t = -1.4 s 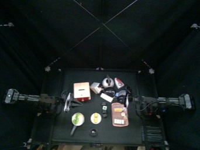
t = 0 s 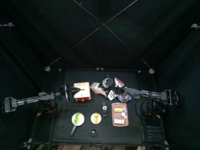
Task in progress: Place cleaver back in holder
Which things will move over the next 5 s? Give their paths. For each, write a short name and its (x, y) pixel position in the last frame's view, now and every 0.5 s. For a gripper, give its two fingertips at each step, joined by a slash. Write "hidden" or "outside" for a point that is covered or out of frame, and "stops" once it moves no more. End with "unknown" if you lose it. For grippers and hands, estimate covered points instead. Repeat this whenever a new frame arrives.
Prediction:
toy cleaver: (104, 93) (102, 92) (102, 91) (102, 91) (102, 91) (101, 90) (99, 89) (98, 89) stops
right gripper: (106, 95)/(107, 93) (105, 93)/(106, 92) (104, 93)/(106, 91) (104, 92)/(105, 91) (104, 92)/(105, 91) (103, 92)/(104, 90) (102, 91)/(103, 89) (100, 90)/(102, 89) (99, 90)/(101, 88) stops

